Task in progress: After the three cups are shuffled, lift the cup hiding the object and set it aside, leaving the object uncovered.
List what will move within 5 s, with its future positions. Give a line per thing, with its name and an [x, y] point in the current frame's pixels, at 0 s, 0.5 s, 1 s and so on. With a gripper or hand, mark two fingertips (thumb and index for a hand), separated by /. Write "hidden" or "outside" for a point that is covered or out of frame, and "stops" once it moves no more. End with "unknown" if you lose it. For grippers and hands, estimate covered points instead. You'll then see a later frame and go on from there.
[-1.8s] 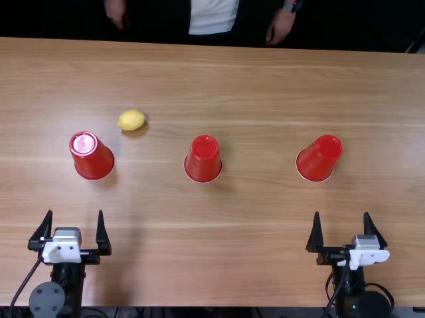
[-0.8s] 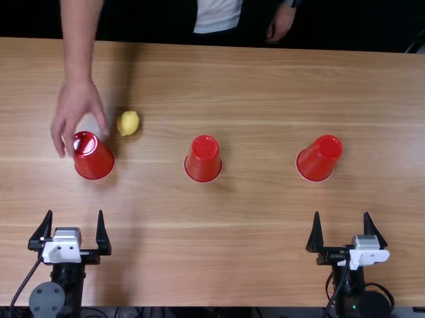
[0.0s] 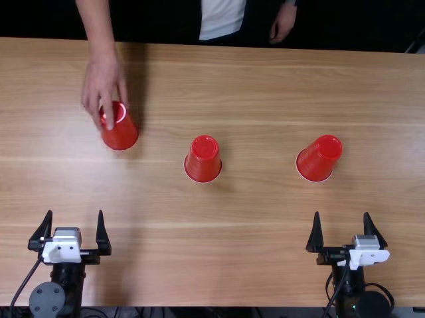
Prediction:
red plastic cup: [119, 127] [96, 150] [92, 154] [151, 166] [249, 186] [303, 167] [308, 162] [307, 165] [293, 183] [202, 198] [112, 167]
red plastic cup: [319, 159] [319, 159] [319, 159] [263, 147] [169, 126] [121, 143] [114, 152] [114, 152] [125, 136] [199, 114] [284, 136]
hand on the left: [126, 109]/[110, 129] [101, 129]/[84, 152] [96, 115]/[85, 142] [145, 124]/[146, 149] [227, 154]/[243, 174] [277, 140]/[298, 158] [256, 106]/[276, 116] [176, 99]/[181, 112] [125, 95]/[118, 115] [190, 90]/[198, 98] [258, 120]/[287, 124]
hand on the right: [272, 38]/[273, 43] [269, 34]/[270, 40] [295, 86]/[305, 104] [254, 105]/[264, 127] [165, 93]/[166, 109] [118, 112]/[111, 122] [143, 92]/[138, 100] [230, 92]/[237, 111] [284, 131]/[298, 161] [196, 146]/[198, 180] [112, 112]/[102, 146]

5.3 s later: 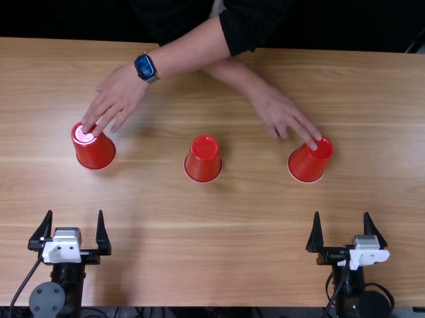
hand on the left: [276, 137]/[315, 148] [235, 106]/[260, 115] [143, 35]/[136, 44] [131, 35]/[124, 38] [141, 34]/[135, 36] [148, 34]/[142, 37] [149, 32]/[143, 36] [150, 30]/[143, 34] [150, 28]/[143, 32] [140, 5]/[127, 11] outside
hand on the right: [97, 89]/[82, 123] [153, 74]/[143, 97] [271, 33]/[275, 36] [285, 35]/[287, 39] [277, 38]/[280, 41] [279, 34]/[282, 38] [281, 32]/[283, 36] [281, 31]/[283, 35] [282, 30]/[284, 34] [281, 29]/[284, 34] [286, 29]/[290, 35]
robot's left gripper: [53, 210]/[101, 211] [53, 210]/[101, 211] [53, 210]/[101, 211] [53, 210]/[101, 211] [53, 210]/[101, 211] [41, 208]/[93, 208] [28, 203]/[85, 203] [16, 210]/[75, 208] [14, 197]/[72, 195] [24, 181]/[78, 180] [41, 156]/[92, 158]
robot's right gripper: [317, 211]/[364, 211] [317, 211]/[364, 211] [317, 211]/[364, 211] [317, 211]/[364, 211] [317, 212]/[364, 211] [336, 209]/[391, 209] [337, 207]/[391, 206] [339, 205]/[393, 204] [328, 208]/[378, 206] [323, 208]/[371, 205] [322, 197]/[370, 194]

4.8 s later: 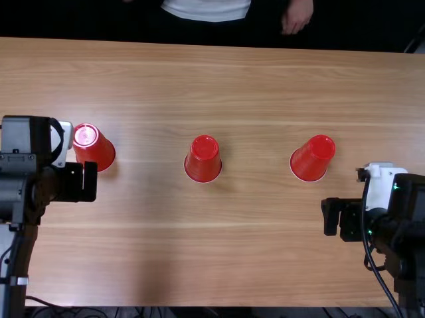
red plastic cup: [94, 148] [94, 148] [94, 148] [94, 148] [94, 148] [94, 148] [96, 148] [80, 141] [29, 151] [28, 167] [27, 182]
hand on the left: outside outside [141, 3]/[131, 7] [139, 3]/[133, 2] [139, 4]/[133, 2] [140, 5]/[134, 2] [141, 5]/[135, 3] [140, 6]/[134, 4] [134, 7]/[128, 5] [135, 10]/[129, 8] [136, 13]/[129, 11]
hand on the right: [284, 29]/[286, 34] [291, 28]/[295, 36] [291, 27]/[293, 34] [285, 27]/[287, 33] [285, 28]/[286, 33] [284, 27]/[285, 31] [284, 26]/[286, 31] [284, 28]/[286, 33] [280, 33]/[282, 38] [280, 36]/[282, 40] [281, 38]/[283, 42]
robot's left gripper: [37, 173]/[90, 175] [48, 148]/[96, 150] [56, 124]/[102, 126] [63, 131]/[106, 133] [67, 137]/[108, 139] [73, 139]/[104, 140] [75, 137]/[100, 138] [54, 133]/[83, 131] [2, 152]/[33, 144] [6, 178]/[34, 169] [4, 183]/[35, 173]

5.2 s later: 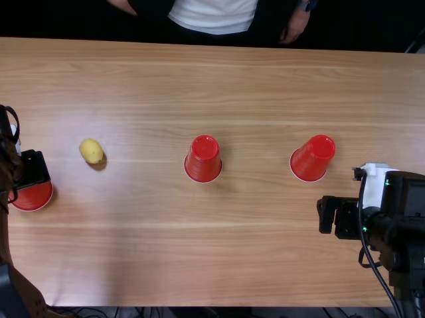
hand on the left: [137, 15]/[129, 12] [137, 17]/[129, 14] [136, 19]/[129, 16] [137, 23]/[129, 20] [144, 31]/[136, 30] [150, 39]/[142, 39] [154, 42]/[145, 44] stops
robot's left gripper: [2, 184]/[38, 174] outside/[41, 174] outside/[49, 158] [33, 178]/[86, 175] [39, 214]/[91, 212] [42, 237]/[91, 230] [38, 236]/[86, 227] [22, 222]/[73, 211] [45, 210]/[94, 207] [54, 210]/[101, 210] [55, 210]/[102, 210]
robot's right gripper: [318, 202]/[364, 202] [318, 202]/[364, 202] [318, 202]/[364, 202] [318, 208]/[365, 208] [317, 225]/[364, 224] [317, 237]/[364, 235] [316, 245]/[364, 243] [328, 233]/[382, 230] [325, 211]/[378, 208] [316, 210]/[363, 210] [318, 210]/[365, 211]

